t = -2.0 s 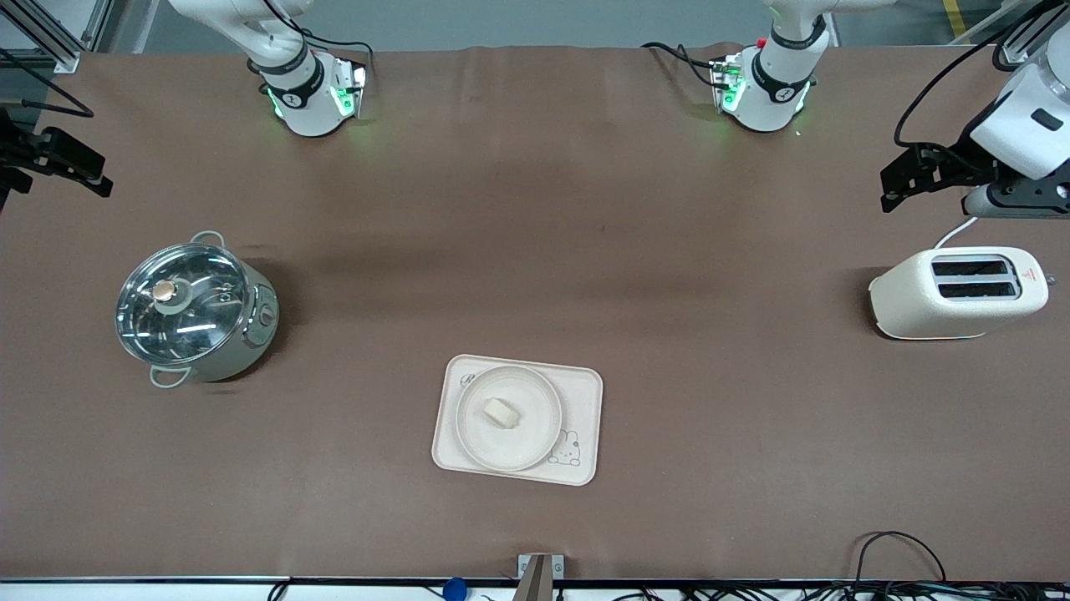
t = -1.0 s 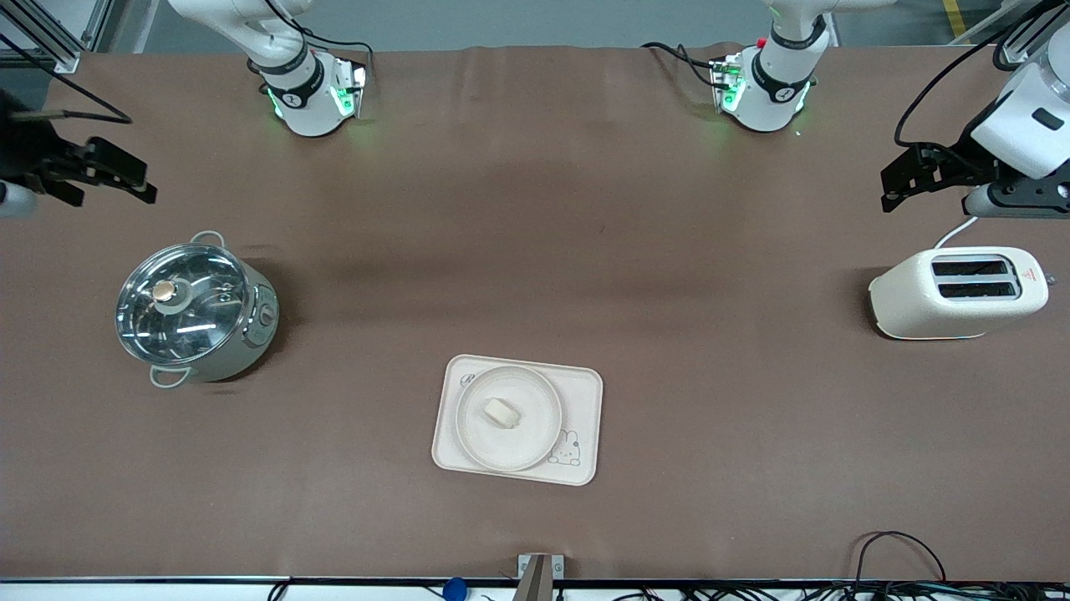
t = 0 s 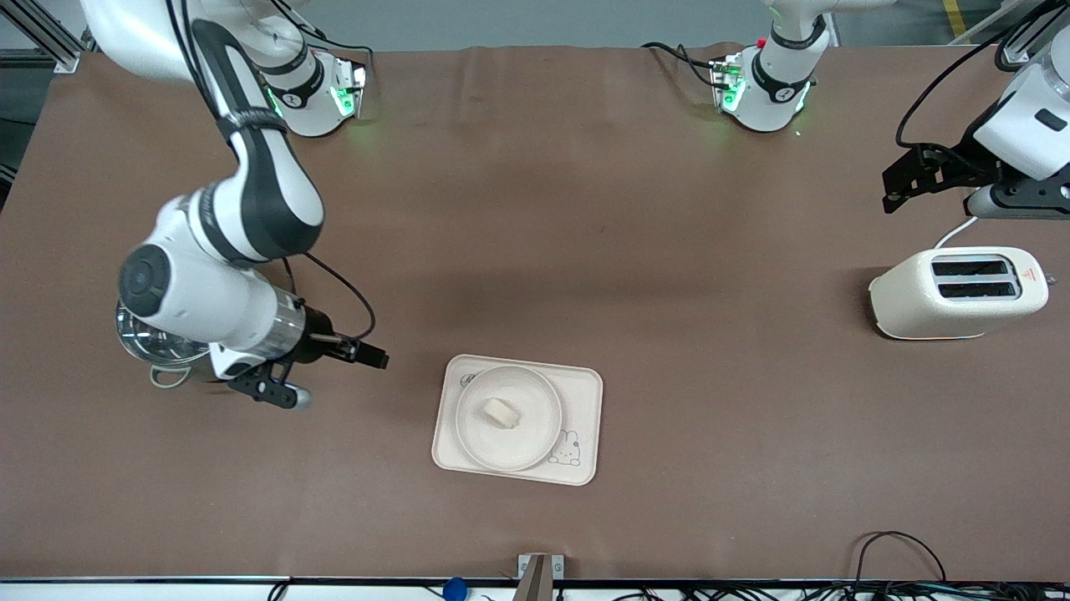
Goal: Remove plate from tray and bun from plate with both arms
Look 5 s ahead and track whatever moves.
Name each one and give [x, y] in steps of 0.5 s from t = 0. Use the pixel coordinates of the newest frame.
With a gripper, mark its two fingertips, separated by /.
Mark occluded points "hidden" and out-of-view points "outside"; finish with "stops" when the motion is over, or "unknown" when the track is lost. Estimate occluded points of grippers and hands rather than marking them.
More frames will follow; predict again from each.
round cream plate: [508, 417] [508, 417] [508, 417] [508, 417] [508, 417] [515, 416] [522, 371] [527, 297] stops
small pale bun: [500, 412] [500, 412] [500, 412] [500, 412] [500, 412] [507, 411] [513, 367] [517, 295] stops
robot's left gripper: [889, 207]/[962, 209] [889, 207]/[962, 209] [889, 207]/[962, 209] [889, 207]/[962, 209] [888, 207]/[961, 209] [888, 207]/[961, 210] [886, 210]/[958, 212] [886, 210]/[958, 212] [886, 211]/[959, 213] [889, 210]/[962, 212] [876, 222]/[948, 226]
robot's right gripper: [340, 350]/[384, 363] [402, 378]/[441, 392] [417, 387]/[455, 400] [437, 398]/[464, 406] [453, 404]/[467, 407] [464, 408]/[465, 408] [474, 369]/[475, 369] [478, 294]/[479, 294] [479, 288]/[480, 288] [482, 289]/[483, 289] [468, 288]/[498, 286]

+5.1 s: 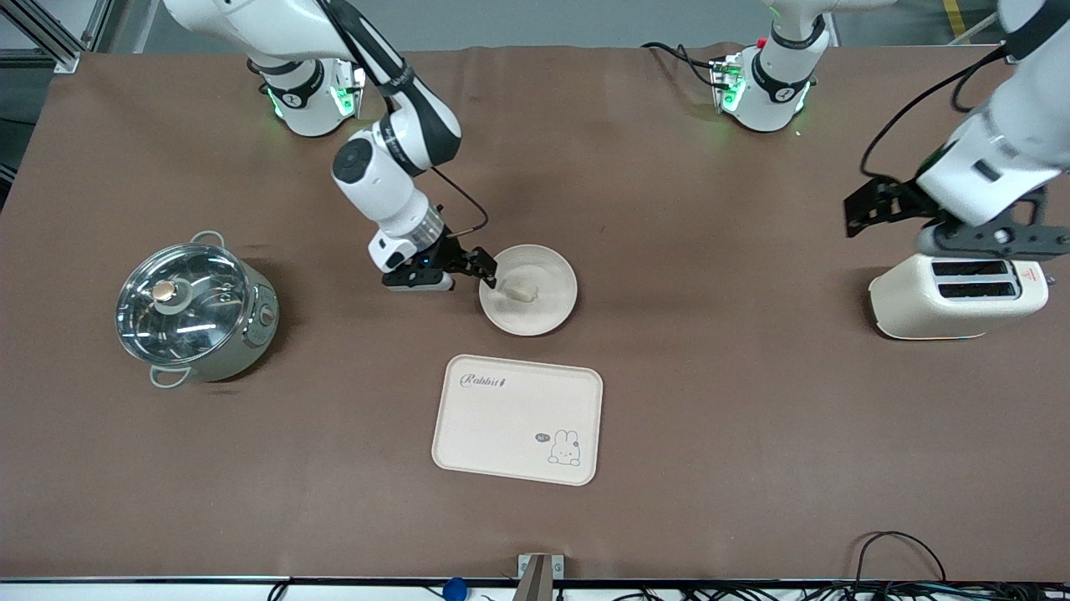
small pale bun: [520, 289] [520, 289] hidden hidden hidden hidden hidden hidden hidden [757, 354] [757, 354]
robot's left gripper: [852, 231]/[922, 234] [701, 267]/[761, 258] [582, 295]/[629, 276] [522, 301]/[558, 274] [505, 301]/[533, 271] [507, 298]/[526, 277] [519, 309]/[528, 299] [636, 348]/[643, 336] [730, 358]/[738, 346] [748, 369]/[769, 344] [769, 380]/[805, 347]
robot's right gripper: [455, 287]/[492, 286] [383, 291]/[424, 295] [256, 277]/[306, 281] [128, 243]/[190, 244] [40, 181]/[113, 184] [22, 171]/[97, 176] [23, 170]/[96, 176] [14, 164]/[87, 172] [10, 164]/[82, 172] [14, 165]/[87, 173] [31, 170]/[105, 175]

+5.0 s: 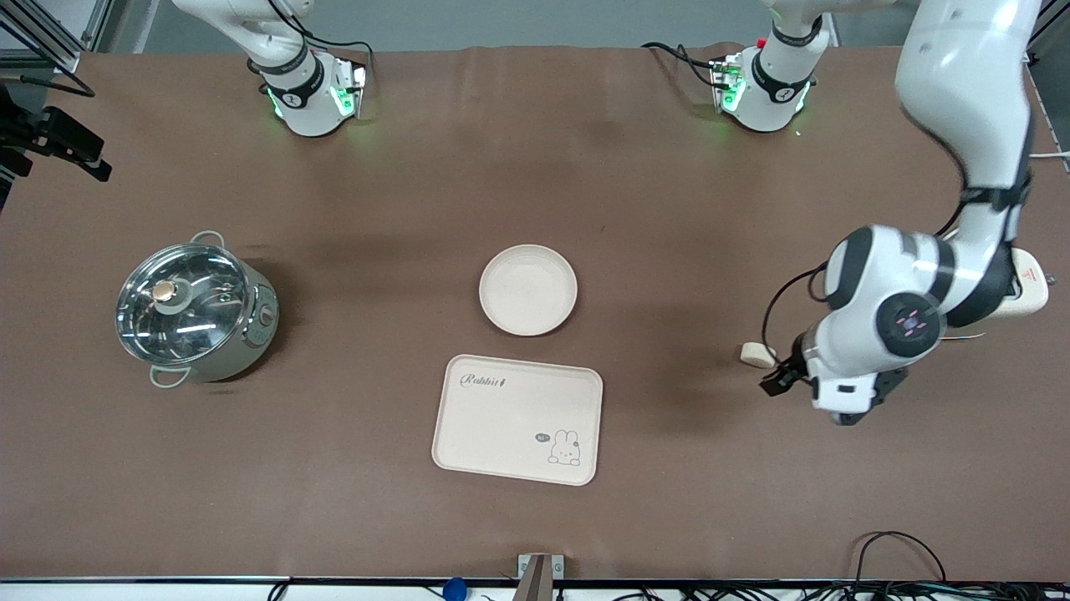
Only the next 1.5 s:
robot's left gripper: [771, 380]/[806, 347] [846, 325]/[903, 300] [864, 269]/[935, 258] [912, 205]/[985, 206]

